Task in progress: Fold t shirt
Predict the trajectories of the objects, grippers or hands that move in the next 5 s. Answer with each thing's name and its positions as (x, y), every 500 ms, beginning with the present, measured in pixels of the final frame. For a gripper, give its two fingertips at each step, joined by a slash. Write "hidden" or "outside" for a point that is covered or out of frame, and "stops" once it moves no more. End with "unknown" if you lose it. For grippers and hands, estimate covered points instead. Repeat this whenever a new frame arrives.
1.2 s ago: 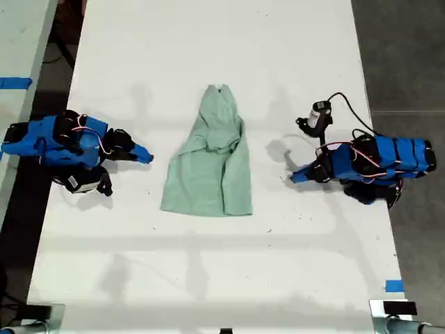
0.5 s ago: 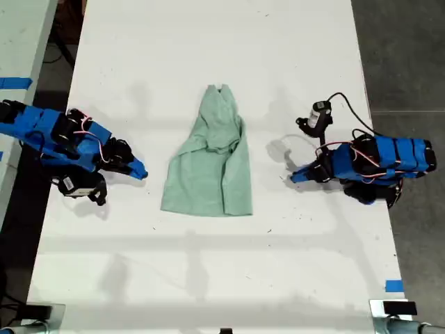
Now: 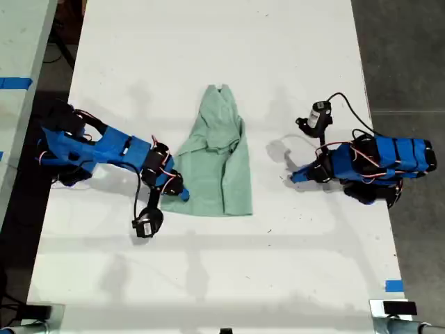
robot's left gripper: (170, 194)/(184, 198) (163, 183)/(177, 185) (172, 185)/(173, 185) (173, 179)/(174, 179) (197, 178)/(197, 178) (210, 184)/(212, 184) (214, 183)/(225, 185) (183, 159)/(184, 159) (152, 149)/(152, 149) stops

